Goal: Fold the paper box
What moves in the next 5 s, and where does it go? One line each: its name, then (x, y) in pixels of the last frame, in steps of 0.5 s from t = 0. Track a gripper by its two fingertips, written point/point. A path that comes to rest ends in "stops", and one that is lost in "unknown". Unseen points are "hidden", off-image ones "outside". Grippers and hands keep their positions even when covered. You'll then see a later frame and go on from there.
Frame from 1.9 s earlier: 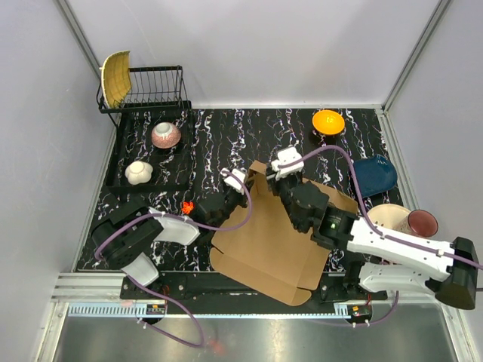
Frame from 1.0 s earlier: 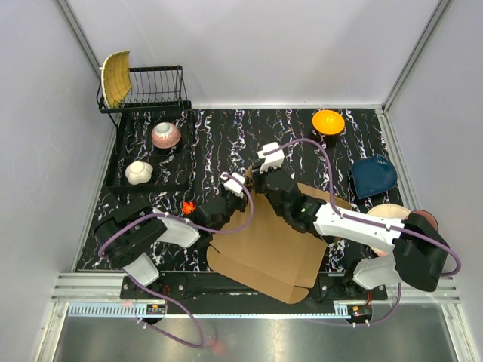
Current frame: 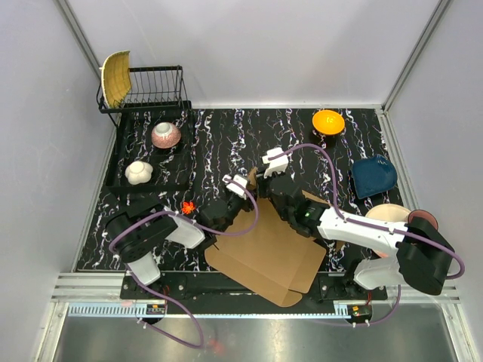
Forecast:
brown cardboard box: (273, 238) (275, 238) (276, 236) (273, 233) (272, 228) (271, 225) (271, 224) (271, 224) (269, 222) (265, 220) (263, 219)
robot's left gripper: (249, 180)/(260, 185) (255, 184)/(255, 184) (249, 185)/(249, 185) (235, 186)/(235, 186) (231, 187)/(231, 187) (231, 184)/(231, 184) (231, 184)/(231, 184) (230, 184)/(230, 184) (230, 178)/(230, 178) (228, 174)/(228, 174) (227, 174)/(227, 174)
robot's right gripper: (256, 174)/(262, 172) (258, 174)/(264, 172) (254, 171)/(270, 166) (261, 169)/(277, 165) (268, 171)/(287, 167) (328, 173)/(348, 178) (333, 195)/(346, 200) (334, 194)/(339, 196) (333, 190)/(334, 190) (326, 190)/(326, 190) (309, 189)/(309, 189)

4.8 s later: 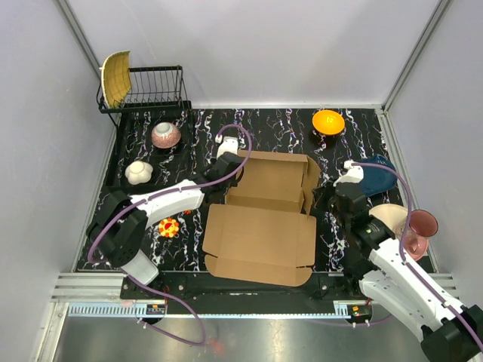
brown cardboard box: (263, 219) (263, 219) (263, 219) (263, 219) (263, 219) (267, 217) (270, 214) (272, 212) (273, 210) (271, 211) (265, 213)
robot's right gripper: (314, 190)/(314, 190) (295, 186)/(295, 186) (291, 193)/(303, 193) (323, 176)/(326, 177) (309, 189)/(323, 192) (297, 184)/(313, 187) (296, 176)/(307, 178) (294, 166)/(311, 169) (289, 157)/(301, 157) (296, 158)/(298, 158) (299, 169)/(300, 169)

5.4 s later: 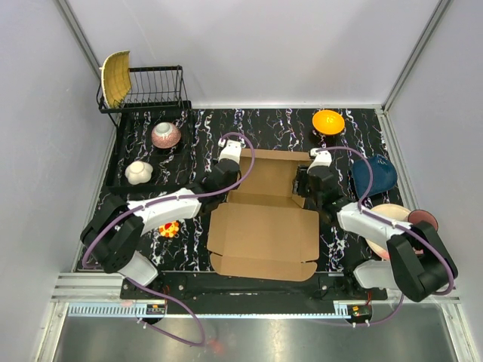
robot's left gripper: (230, 171)/(230, 171) (229, 174)/(229, 174) (230, 175)/(230, 175) (231, 176)/(231, 176) (223, 176)/(223, 176) (220, 175)/(220, 175) (229, 174)/(229, 174) (219, 174)/(234, 176) (206, 180)/(227, 183) (210, 151)/(228, 151) (226, 164)/(239, 163)
robot's right gripper: (294, 181)/(305, 181) (304, 179)/(304, 179) (305, 179)/(306, 179) (306, 184)/(306, 184) (285, 179)/(308, 180) (288, 171)/(309, 171) (288, 154)/(307, 158) (290, 160)/(308, 163) stops

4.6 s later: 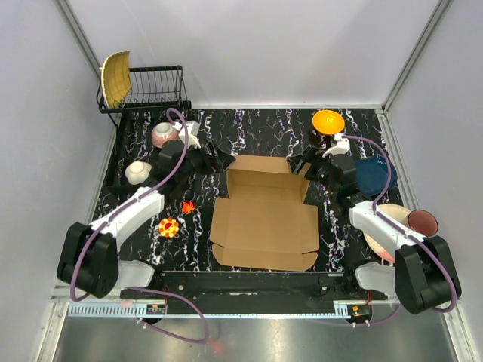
robot's left gripper: (218, 158)/(234, 157) (229, 164)/(239, 163) (232, 160)/(236, 159) stops
robot's right gripper: (290, 159)/(308, 162) (290, 158)/(308, 162) (292, 160)/(311, 164) (303, 159)/(325, 165) (300, 170)/(318, 176) (301, 168)/(317, 174) (304, 163)/(319, 170) (303, 161)/(312, 166) (305, 162)/(312, 166) (305, 163)/(312, 167) (305, 163)/(317, 172)

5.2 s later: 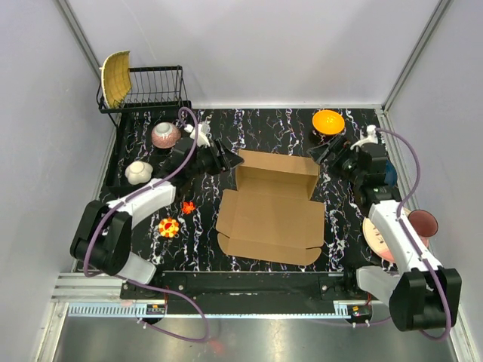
brown cardboard box: (272, 208) (272, 207) (272, 207) (272, 207) (273, 206) (271, 203) (267, 174) (279, 157) (287, 173) (286, 176) (291, 171)
robot's left gripper: (230, 162)/(242, 159) (195, 153)/(211, 147) (177, 185)/(194, 178) (176, 187)/(192, 180) (176, 188)/(193, 181) (176, 188)/(193, 181) (153, 159)/(171, 151) (143, 159)/(160, 152) (196, 187)/(209, 187) (249, 224)/(260, 233) (251, 177)/(266, 180)
robot's right gripper: (309, 152)/(325, 162) (283, 139)/(311, 136) (279, 179)/(294, 159) (272, 180)/(279, 162) (279, 164)/(282, 156) (286, 154)/(286, 154) (314, 121)/(314, 121) (306, 194)/(306, 194) (293, 202)/(293, 202) (292, 206)/(292, 206) (291, 210)/(291, 210)

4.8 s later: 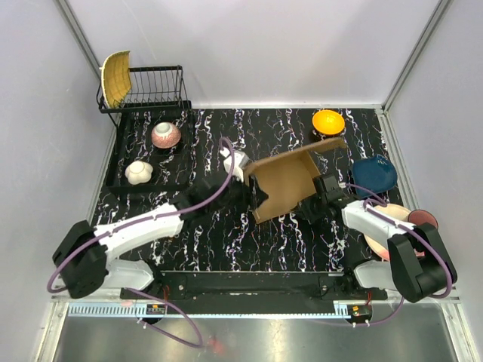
brown cardboard box: (291, 176) (291, 166) (292, 164) (290, 158) (288, 152) stops
robot's left gripper: (253, 191)/(268, 196) (245, 164)/(260, 165) (249, 151)/(265, 152) (256, 133)/(272, 131) (242, 143)/(257, 139) (202, 169)/(219, 164) (171, 221)/(187, 209) (178, 209)/(189, 198) (181, 209)/(190, 199) (187, 209)/(190, 205) (189, 208)/(189, 208)
robot's right gripper: (293, 211)/(293, 211) (284, 204)/(290, 214) (287, 187)/(296, 195) (282, 197)/(291, 200) (281, 202)/(291, 203) stops

